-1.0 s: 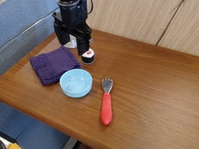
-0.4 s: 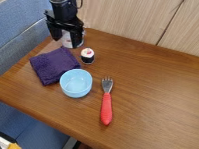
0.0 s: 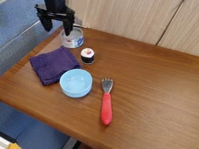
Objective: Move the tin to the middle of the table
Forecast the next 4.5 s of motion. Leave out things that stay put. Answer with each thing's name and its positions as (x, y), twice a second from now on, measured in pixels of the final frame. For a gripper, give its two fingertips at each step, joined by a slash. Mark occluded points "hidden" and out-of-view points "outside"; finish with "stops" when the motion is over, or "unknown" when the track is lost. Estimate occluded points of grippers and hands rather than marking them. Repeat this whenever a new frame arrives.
tin can with blue and white label: (72, 38) (72, 38) (72, 38) (73, 38) (80, 38) (92, 40) (104, 43) (116, 46) (130, 53) (132, 54)
black robot gripper: (48, 31)/(67, 35) (41, 29)/(59, 32) (35, 31)/(53, 33) (40, 39)/(58, 40) (49, 36)/(66, 38) (63, 35)/(79, 38) (75, 40)/(91, 44) (87, 43)/(102, 48) (100, 47)/(115, 54) (98, 45)/(113, 50)

